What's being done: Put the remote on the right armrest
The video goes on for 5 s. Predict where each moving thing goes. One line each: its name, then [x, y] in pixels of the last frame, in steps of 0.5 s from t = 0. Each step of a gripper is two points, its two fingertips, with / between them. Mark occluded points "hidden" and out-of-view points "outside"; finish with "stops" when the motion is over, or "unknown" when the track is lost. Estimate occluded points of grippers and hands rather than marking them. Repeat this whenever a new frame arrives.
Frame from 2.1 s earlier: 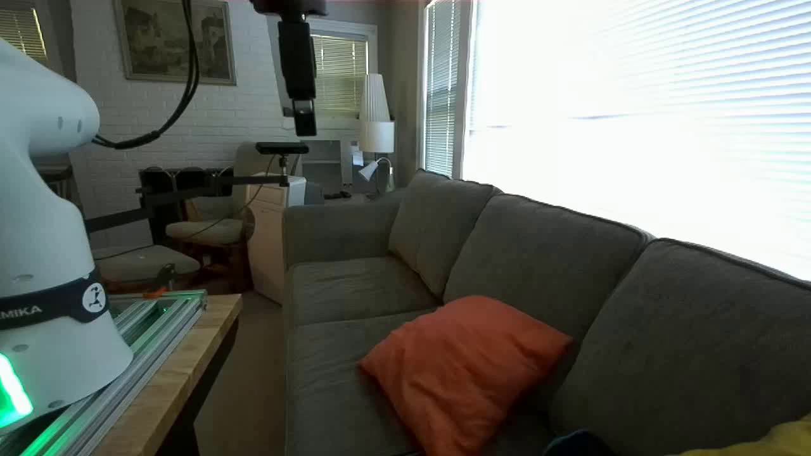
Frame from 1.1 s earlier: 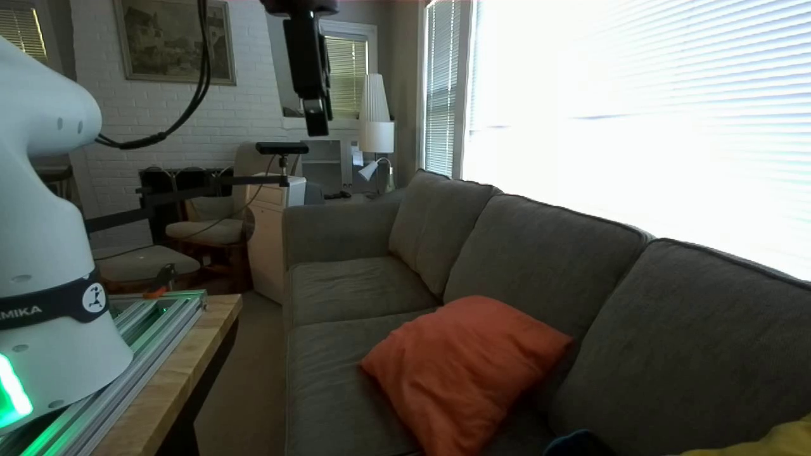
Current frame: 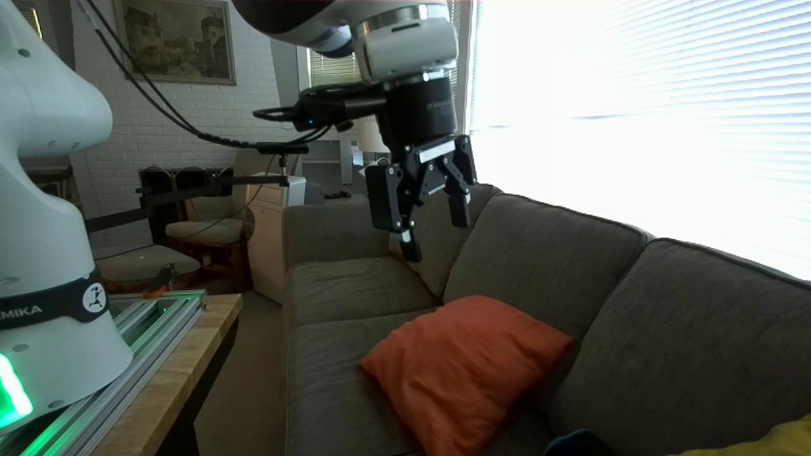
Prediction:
gripper: [416, 258]/[460, 227] [447, 327]/[504, 295] [450, 335]/[507, 303] [509, 431]/[564, 387] outside outside outside outside outside outside outside

